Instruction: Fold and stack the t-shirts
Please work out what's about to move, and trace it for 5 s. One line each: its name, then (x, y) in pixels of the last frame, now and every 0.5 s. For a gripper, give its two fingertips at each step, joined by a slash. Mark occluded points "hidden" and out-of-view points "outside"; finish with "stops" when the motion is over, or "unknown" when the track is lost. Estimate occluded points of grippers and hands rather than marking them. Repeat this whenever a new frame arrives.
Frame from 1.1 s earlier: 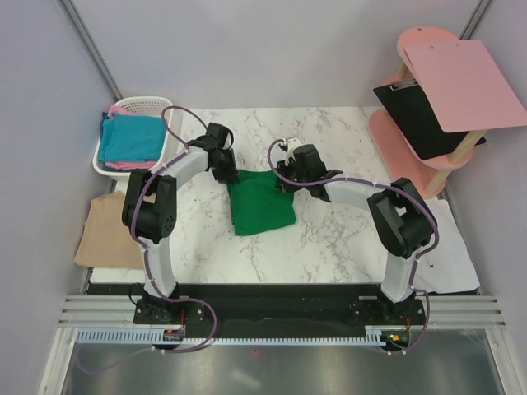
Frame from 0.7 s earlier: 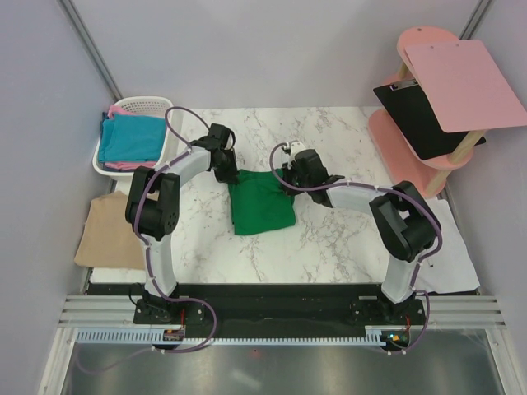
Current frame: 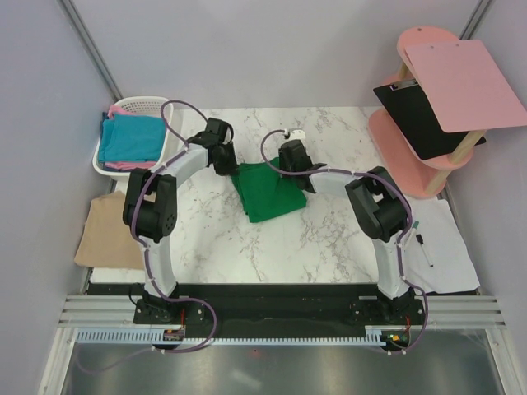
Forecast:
green t-shirt: (268, 191) (271, 191) (274, 190) (276, 190) (276, 190) (277, 189) (263, 194) (222, 209) (180, 222) (148, 225) (128, 226)
robot's left gripper: (236, 174)/(239, 173) (244, 183)/(250, 182) (258, 200)/(258, 200) (256, 202)/(258, 201) (238, 195)/(258, 193) (253, 191)/(257, 190) (244, 196)/(244, 196) (193, 199)/(193, 199) (155, 212)/(155, 212) (111, 219)/(111, 219) (92, 219)/(92, 219)
robot's right gripper: (284, 169)/(296, 167) (294, 165)/(312, 164) (277, 179)/(277, 179) (283, 175)/(285, 175) (304, 170)/(315, 169) (317, 180)/(330, 179) (318, 182)/(331, 181) (314, 188)/(327, 187) (304, 196)/(317, 195) (299, 200)/(311, 199) (295, 205)/(307, 204)

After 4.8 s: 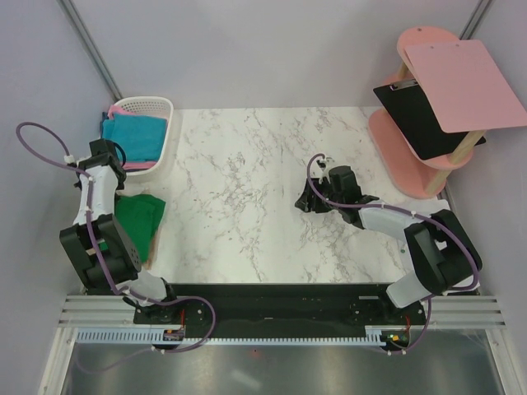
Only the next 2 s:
green t-shirt: (131, 225) (122, 226) (125, 228) (125, 230) (119, 230)
robot's left gripper: (95, 217)/(95, 217) (88, 221)/(88, 221) (84, 212)/(107, 194) (186, 155)/(215, 152) (230, 182)/(255, 186)
robot's right gripper: (296, 204)/(307, 203) (293, 207)/(305, 206) (294, 212)/(306, 210) (309, 202)/(329, 201) (328, 187)/(355, 186)

